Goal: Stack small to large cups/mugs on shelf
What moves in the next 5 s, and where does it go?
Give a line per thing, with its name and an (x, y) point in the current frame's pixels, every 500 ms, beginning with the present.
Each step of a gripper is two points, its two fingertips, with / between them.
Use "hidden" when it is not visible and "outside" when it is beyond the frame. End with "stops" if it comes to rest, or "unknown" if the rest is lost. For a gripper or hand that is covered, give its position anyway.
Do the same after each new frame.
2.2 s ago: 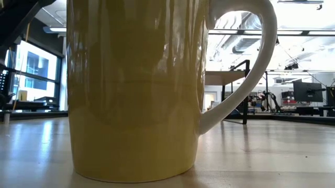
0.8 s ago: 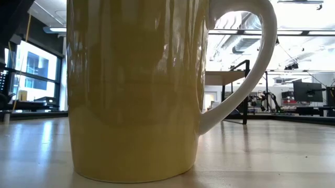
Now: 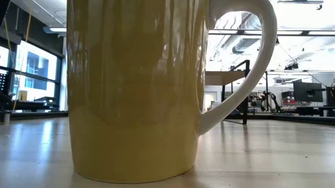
yellow mug with white handle: (143, 73) (143, 73) (143, 73) (143, 73) (143, 73) (143, 73) (143, 73) (143, 73) (143, 73) (137, 73) (119, 71)

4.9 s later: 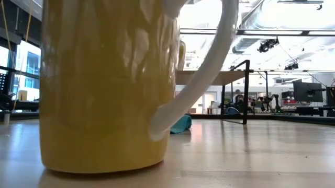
yellow mug with white handle: (116, 70) (131, 72) (131, 80) (126, 81) (121, 83) (119, 83) (119, 83) (119, 83) (122, 83) (124, 84) (118, 85)
left gripper: outside outside (125, 51)/(130, 54) (126, 48)/(133, 52) (128, 45)/(136, 50) (127, 43)/(137, 49) (125, 44)/(136, 49) (121, 48)/(134, 54) (122, 50)/(134, 55) (122, 51)/(134, 56) (122, 52)/(129, 55)

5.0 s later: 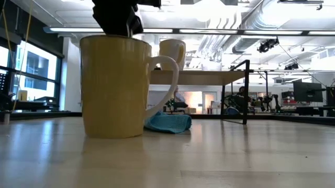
yellow mug with white handle: (118, 85) (121, 78) (128, 59) (137, 38) (138, 34) (138, 35) (138, 37) (136, 40) (136, 47) (136, 52) (135, 53)
left gripper: (122, 52)/(129, 55) (124, 49)/(129, 50) (128, 31)/(132, 33) (132, 13)/(135, 15) (132, 14)/(135, 15) (131, 19)/(135, 20) (131, 23)/(134, 25) (129, 29)/(132, 30) (129, 37)/(132, 38) (129, 42)/(132, 43) (128, 43)/(131, 44)

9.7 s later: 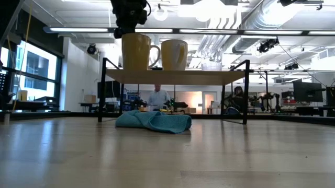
left gripper: (130, 45)/(133, 46) (128, 45)/(135, 46) (126, 45)/(138, 46) (121, 35)/(138, 36) (116, 19)/(135, 20) outside outside outside outside outside outside

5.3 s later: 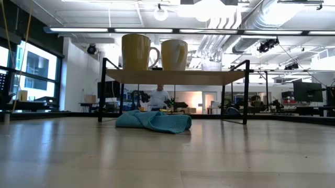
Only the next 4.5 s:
left gripper: outside outside outside outside (104, 0)/(107, 3) (116, 3)/(116, 11) (106, 6)/(107, 14) (101, 4)/(103, 13) (100, 1)/(102, 10) (98, 0)/(101, 6)
right gripper: outside outside outside outside (300, 7)/(321, 0) (299, 13)/(320, 3) (297, 18)/(320, 8) (295, 21)/(322, 11) (293, 25)/(323, 17) (289, 31)/(322, 26)

